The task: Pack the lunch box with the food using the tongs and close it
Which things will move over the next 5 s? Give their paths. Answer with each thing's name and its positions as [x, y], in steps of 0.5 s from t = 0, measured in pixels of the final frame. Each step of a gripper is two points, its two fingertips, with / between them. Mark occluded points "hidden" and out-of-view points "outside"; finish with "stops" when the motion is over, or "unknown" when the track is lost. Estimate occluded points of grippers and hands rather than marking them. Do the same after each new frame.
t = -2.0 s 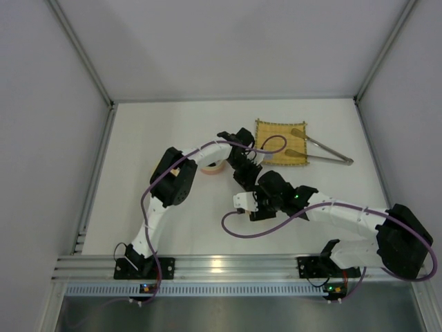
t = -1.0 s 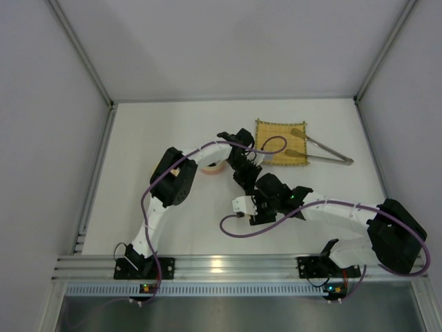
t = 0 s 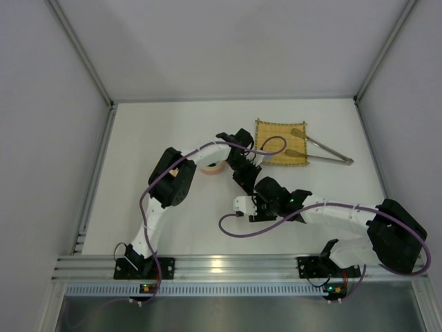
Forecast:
cream lid with pink tab: [260, 205] [260, 203] [259, 212] [259, 213] [259, 216] [259, 216] [259, 216] [259, 216] [260, 219] [262, 226] [261, 217]
robot's left gripper: [250, 195]/[252, 196] [250, 195]/[252, 196] [252, 199]/[253, 200] [252, 199]/[253, 201] [250, 200]/[253, 206] [239, 176]/[246, 183] [198, 144]/[207, 149] [175, 157]/[184, 158] [172, 154]/[180, 155] [170, 152]/[179, 153] [169, 152]/[178, 152]
robot's right gripper: [261, 211]/[261, 200] [263, 209]/[262, 198] [254, 189]/[255, 178] [260, 206]/[259, 188] [269, 211]/[269, 193] [269, 213]/[269, 193] [263, 214]/[264, 197] [255, 218]/[255, 205] [257, 218]/[257, 208] [260, 222]/[260, 216] [260, 214]/[260, 213]

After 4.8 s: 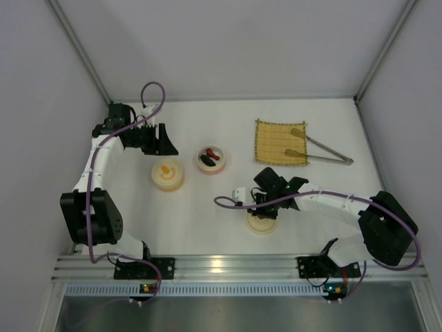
cream lid with pink tab: [262, 219] [260, 214] [250, 193] [218, 163] [210, 157] [214, 161] [219, 166] [230, 178] [236, 186] [239, 189] [239, 189]
pink round lunch box with food: [211, 160] [211, 160] [211, 160] [211, 160] [211, 160] [215, 164] [220, 169] [230, 180] [237, 189] [239, 191] [239, 191]
robot's left gripper: [169, 152]/[178, 152] [168, 151]/[177, 152] [167, 151]/[176, 152] [163, 152]/[172, 152] [162, 154]/[170, 153] [161, 155]/[169, 154] [160, 156]/[168, 155] [160, 158]/[168, 156] stops
robot's right gripper: [260, 216]/[260, 216] [259, 211]/[259, 210] [253, 197]/[253, 196] [212, 151]/[212, 151] [208, 150]/[208, 150] [207, 151]/[207, 150] [212, 156]/[212, 156] [228, 175]/[228, 174] [235, 183]/[235, 182] [238, 185]/[238, 185] [238, 185]/[238, 184]

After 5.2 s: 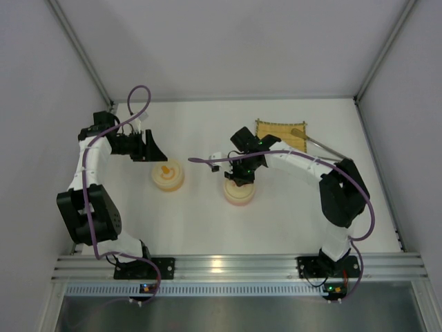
cream lid with pink tab: [240, 190] [240, 191] [241, 192] [242, 192] [242, 192] [242, 192] [241, 196] [236, 200] [234, 201] [240, 197] [240, 197]
pink round lunch box with food: [240, 192] [240, 193] [241, 194] [242, 194] [242, 194] [242, 194] [241, 198] [236, 202] [234, 204] [240, 200] [240, 200]
robot's right gripper: [238, 185]/[238, 184] [239, 186]/[239, 185] [240, 187]/[240, 186] [241, 186]/[241, 186] [242, 187]/[242, 186] [242, 188]/[242, 187] [240, 191]/[240, 190] [235, 196]/[236, 196] [229, 200]/[234, 196] [229, 201]/[241, 190] [232, 203]/[244, 188]

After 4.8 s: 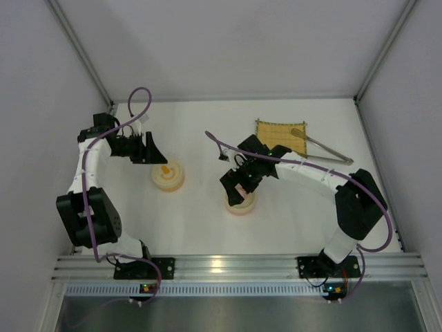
robot's left gripper: [159, 161]/[167, 161] [169, 161]/[175, 163] [232, 177]/[235, 180] [247, 182]/[250, 184] [235, 198]/[237, 200] [228, 204]/[230, 206] [169, 154]/[176, 155] [158, 161]/[166, 160] [159, 161]/[165, 161] [153, 155]/[159, 156] [153, 161]/[158, 162]
robot's right gripper: [230, 204]/[243, 189] [247, 179]/[260, 165] [285, 176]/[302, 169] [290, 176]/[307, 168] [289, 177]/[305, 170] [289, 177]/[305, 170] [288, 178]/[304, 172] stops

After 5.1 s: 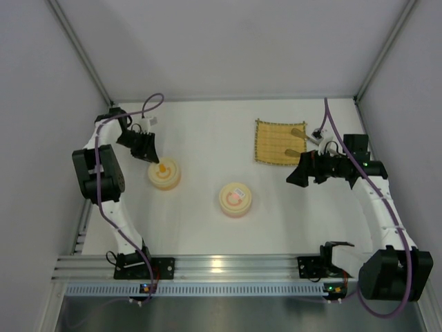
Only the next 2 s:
yellow lunch box with orange-tab lid: [164, 174] [188, 192] [200, 203] stops
robot's left gripper: [155, 162]/[159, 163] [176, 182]/[179, 183] [188, 191]/[191, 193] [174, 164]/[189, 171] [138, 179]/[154, 177]
robot's right gripper: [287, 179]/[303, 173] [287, 179]/[302, 174] [287, 179]/[302, 174] [287, 180]/[302, 174] [296, 182]/[315, 173]

